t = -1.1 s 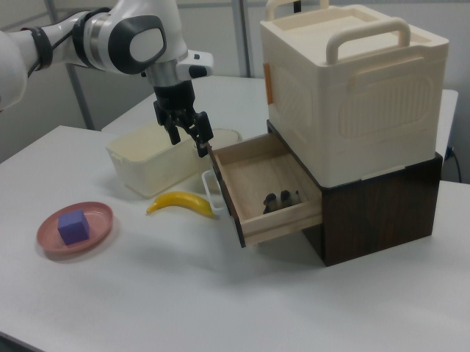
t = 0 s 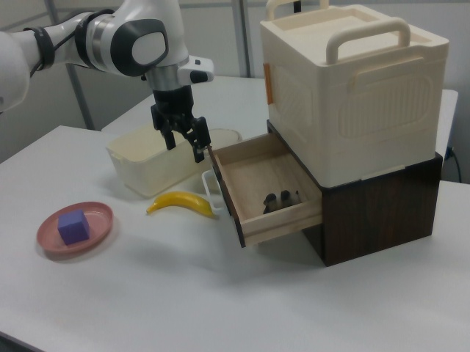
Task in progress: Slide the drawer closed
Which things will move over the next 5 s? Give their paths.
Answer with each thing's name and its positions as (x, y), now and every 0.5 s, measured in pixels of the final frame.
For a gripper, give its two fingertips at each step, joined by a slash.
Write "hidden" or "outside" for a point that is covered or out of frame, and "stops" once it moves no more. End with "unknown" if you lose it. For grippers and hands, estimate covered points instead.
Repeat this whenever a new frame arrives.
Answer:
wooden drawer with white handle: (264, 189) (264, 189) (264, 189) (265, 189) (267, 189) (273, 187) (296, 180) (310, 176) (323, 173) (332, 170) (333, 170)
gripper: (200, 160)/(174, 148) (191, 164)/(165, 151) (174, 180)/(171, 176) (177, 191)/(177, 191) (189, 195)/(189, 194) (209, 189)/(209, 189) (232, 187)/(232, 187) (255, 182)/(255, 181) (262, 181)/(262, 181) (267, 171)/(267, 171) (222, 174)/(219, 171)

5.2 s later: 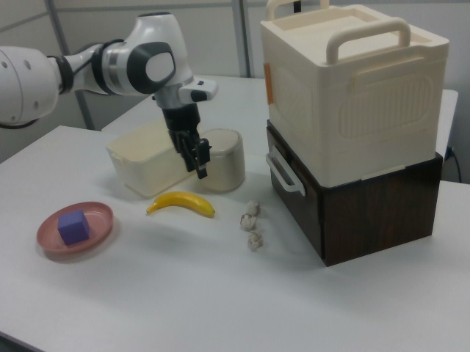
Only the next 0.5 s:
gripper: (203, 177)/(192, 171) (203, 173)/(175, 168)

